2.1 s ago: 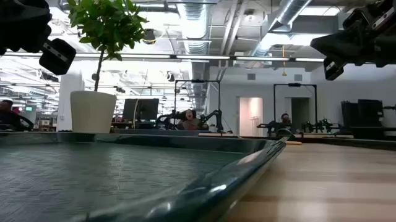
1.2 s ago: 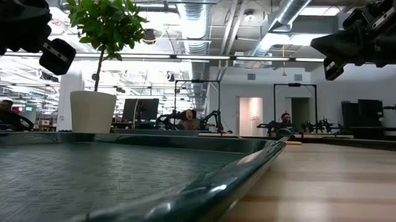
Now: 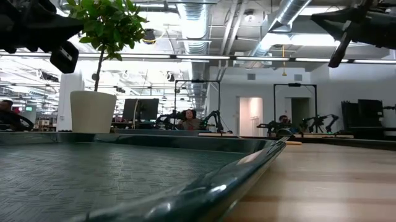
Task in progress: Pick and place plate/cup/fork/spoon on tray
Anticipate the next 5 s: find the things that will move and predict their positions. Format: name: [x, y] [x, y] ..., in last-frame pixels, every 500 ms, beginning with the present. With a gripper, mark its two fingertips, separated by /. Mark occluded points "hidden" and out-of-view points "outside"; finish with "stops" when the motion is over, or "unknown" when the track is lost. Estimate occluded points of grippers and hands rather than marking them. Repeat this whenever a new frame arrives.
dark blue plate: [162, 133] [162, 133] [162, 133] [162, 133] [162, 133] [162, 133] [162, 133] [160, 133] [156, 133] [164, 131] [173, 118]
robot's left gripper: [83, 28]/[83, 28] [89, 31]/[89, 31] [91, 32]/[91, 32] [95, 23]/[90, 11] [93, 30]/[83, 9] outside outside [90, 19]/[84, 1] [92, 25]/[88, 9] stops
robot's right gripper: [314, 12]/[313, 16] [309, 23]/[308, 27] outside [262, 4]/[266, 15] [226, 47]/[231, 53] [209, 90]/[213, 93] [176, 105]/[179, 103] [171, 124]/[172, 120] [177, 135]/[178, 130] [180, 140]/[180, 137] [176, 117]/[176, 116]

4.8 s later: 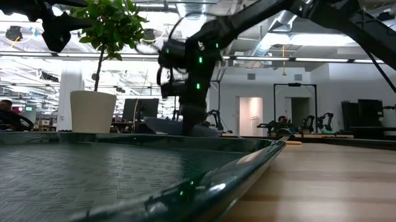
dark blue plate: [183, 128] [155, 99] [133, 84] [126, 67] [99, 59] [99, 64] [84, 161] [89, 160] [93, 159] [93, 158] [92, 156]
robot's left gripper: [93, 26]/[88, 10] [93, 26]/[88, 10] [93, 27]/[89, 11] [92, 33]/[89, 18] [93, 37]/[92, 23] [92, 40]/[91, 26] [92, 40]/[91, 26] [90, 42]/[89, 27] [85, 75]/[85, 64] stops
robot's right gripper: [181, 131]/[181, 131] [163, 95]/[163, 95] [159, 78]/[159, 78] [159, 45]/[158, 46] outside outside outside/[135, 3] [135, 18]/[138, 40] [145, 100]/[150, 101] [144, 132]/[148, 130] [139, 129]/[144, 127]

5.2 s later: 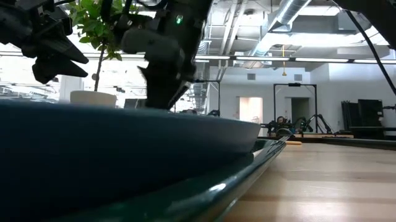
translucent blue cup: hidden hidden hidden hidden hidden [374, 89] [249, 86] [238, 90] [237, 100] stops
robot's left gripper: [87, 75]/[87, 65] [89, 73]/[89, 62] [92, 71]/[93, 61] stops
robot's right gripper: [145, 121]/[150, 121] [235, 60]/[238, 61] [387, 20]/[386, 30] outside outside outside [245, 55]/[245, 55] [238, 63]/[238, 63] [237, 72]/[237, 73] [238, 69]/[237, 71] [242, 69]/[241, 72]

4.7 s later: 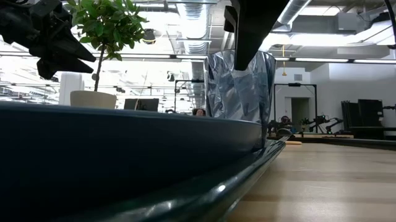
fork with pink handle: [267, 142] [267, 142] [267, 142] [267, 142] [267, 142] [267, 142] [267, 142] [267, 142] hidden [182, 83] [125, 68]
robot's left gripper: [93, 70]/[95, 62] [93, 70]/[95, 62] [93, 70]/[95, 62] [92, 71]/[94, 62] [91, 72]/[91, 63] [90, 74]/[90, 65] [90, 73]/[92, 65] [90, 73]/[91, 65] [92, 71]/[94, 62] [105, 36]/[104, 21] [123, 54]/[122, 40]
robot's right gripper: [241, 68]/[240, 70] [242, 82]/[240, 85] [243, 92]/[240, 96] [227, 39]/[226, 55] [241, 13]/[245, 19] [289, 96]/[302, 99] [269, 128]/[284, 135] [275, 144]/[281, 146] [260, 118]/[260, 118] [217, 56]/[217, 56] [164, 34]/[164, 34]

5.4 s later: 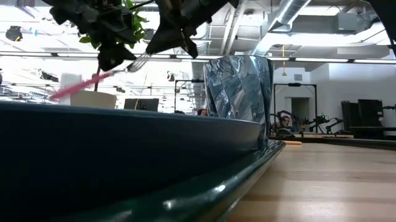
fork with pink handle: [99, 78] [90, 66] [85, 59] [80, 52] [40, 71] [27, 76] [23, 95] hidden hidden hidden hidden
robot's left gripper: [135, 58]/[135, 45] [137, 55]/[135, 45] [136, 53]/[134, 48] [135, 51]/[135, 51] [89, 80]/[89, 80] [80, 88]/[80, 88] [71, 102]/[71, 102] [58, 117]/[58, 117] [53, 132]/[53, 132] [56, 131]/[56, 131] [56, 132]/[56, 131]
robot's right gripper: [147, 46]/[147, 46] [142, 39]/[142, 39] [139, 33]/[139, 34] [140, 32]/[142, 35] outside outside outside outside stops

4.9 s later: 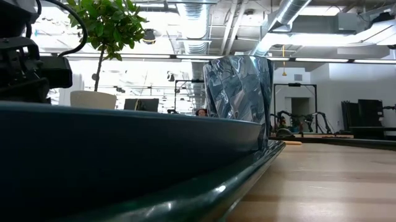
spoon with orange handle: [273, 142] [273, 142] [273, 142] [273, 142] [274, 142] [275, 142] [267, 131] [252, 88] [238, 72] [218, 67] [199, 66]
robot's left gripper: [58, 131]/[57, 130] [56, 134]/[55, 131] [61, 118]/[59, 104] [69, 89]/[64, 66] [80, 79]/[75, 56] [87, 81]/[85, 59] [89, 80]/[87, 58] [107, 54]/[107, 32] [123, 44]/[126, 24] [143, 55]/[149, 39] [151, 62]/[157, 46]
robot's right gripper: outside outside outside [266, 63]/[272, 59] [272, 124]/[274, 123] [270, 148]/[271, 146] [263, 136]/[263, 135] [246, 89]/[247, 89] [234, 69]/[234, 69] [210, 67]/[211, 67] [197, 73]/[197, 73]

